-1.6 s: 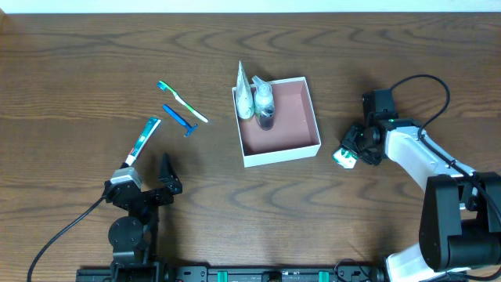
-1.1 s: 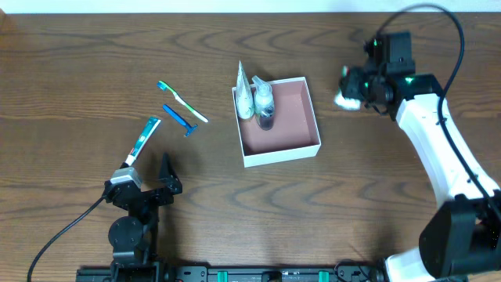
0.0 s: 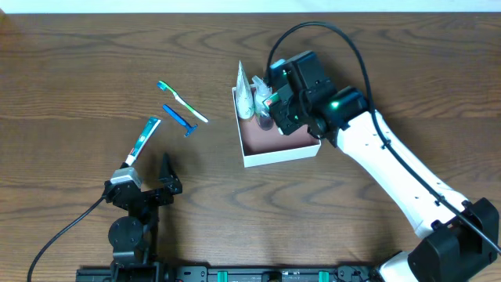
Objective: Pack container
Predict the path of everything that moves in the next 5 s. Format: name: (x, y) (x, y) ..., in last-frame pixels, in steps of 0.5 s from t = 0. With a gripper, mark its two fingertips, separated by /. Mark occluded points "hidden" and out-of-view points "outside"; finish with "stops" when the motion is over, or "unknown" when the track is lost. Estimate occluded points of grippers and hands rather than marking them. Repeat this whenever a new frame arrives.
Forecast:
green and white soap box: (277, 112) (270, 124) (264, 136) (261, 142) stops
right gripper: (272, 102)/(284, 124) (268, 114)/(273, 134) (265, 125)/(261, 145) (264, 131)/(258, 151) (272, 126)/(272, 147) (285, 114)/(295, 138) (301, 100)/(303, 127) (300, 101)/(302, 128) (302, 109)/(305, 135) (305, 117)/(307, 143) (306, 119)/(308, 144)

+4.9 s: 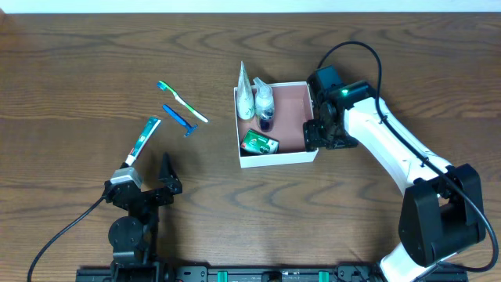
left gripper: (125, 162)/(166, 154) (125, 162)/(166, 154) (125, 162)/(166, 154) (128, 167)/(171, 157) (109, 138)/(158, 133) (115, 133)/(158, 132) (121, 128)/(157, 130) (124, 133)/(159, 136) (128, 137)/(161, 141) (133, 139)/(160, 142) (137, 138)/(158, 141)
right gripper: (307, 124)/(309, 149) (301, 99)/(303, 125) (402, 60)/(391, 89) (409, 67)/(398, 96) stops

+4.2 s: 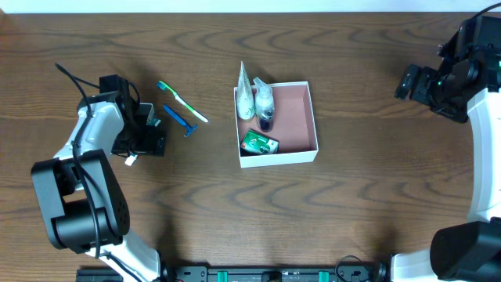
teal toothpaste tube: (143, 141) (145, 141) (147, 140) (149, 140) (164, 94) (250, 74) (301, 90) (308, 105) (303, 115) (296, 125) (294, 129)
left gripper: (130, 139)/(162, 143) (135, 139)/(159, 142) (139, 138)/(157, 140) (144, 137)/(154, 139) (157, 99)/(169, 101) (242, 92)/(255, 93) (293, 109)/(305, 110) (302, 121)/(312, 122) (300, 122)/(314, 123) (296, 120)/(316, 122) (266, 122)/(291, 118)

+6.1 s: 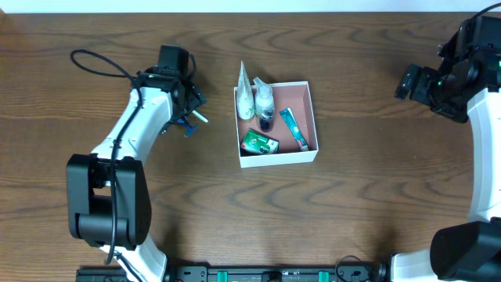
blue razor: (180, 120) (180, 120) (180, 120) (180, 120) (178, 123) (179, 108) hidden hidden hidden hidden hidden
left gripper: (164, 128)/(200, 103) (166, 135)/(202, 106) (160, 139)/(196, 110) (168, 139)/(193, 118) (175, 126)/(182, 122) (176, 110)/(183, 107) (214, 114)/(221, 113) (252, 117)/(259, 119) (282, 120)/(290, 124) (278, 118)/(292, 124) (277, 117)/(294, 122)

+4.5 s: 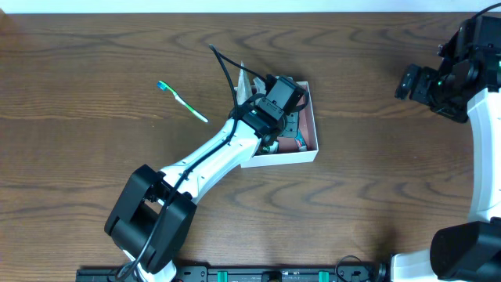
green and white toothbrush: (182, 101) (182, 101) (182, 101) (182, 101) (182, 101) (182, 101) (182, 101) (182, 102) (186, 103) (181, 81) (228, 71)
left gripper: (278, 118)/(292, 124) (277, 117)/(294, 122) (211, 110)/(233, 116) (184, 92)/(204, 89) (185, 107)/(205, 99) (187, 119)/(206, 108) (188, 120)/(207, 109) (190, 121)/(206, 113) (193, 121)/(201, 116) (186, 107)/(193, 104) (222, 115)/(230, 115)

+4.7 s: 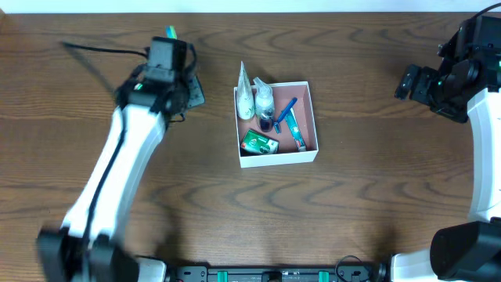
green and white toothbrush: (177, 66) (262, 74) (294, 101) (295, 112) hidden (289, 124) stops
left gripper: (181, 98)/(188, 96) (249, 127)/(258, 128) (286, 137)/(293, 139) (290, 141)/(297, 142) (284, 141)/(302, 143) (279, 136)/(298, 139) (238, 172)/(262, 180) (143, 155)/(190, 154) (119, 151)/(169, 150) (140, 154)/(184, 160) (142, 156)/(185, 159)

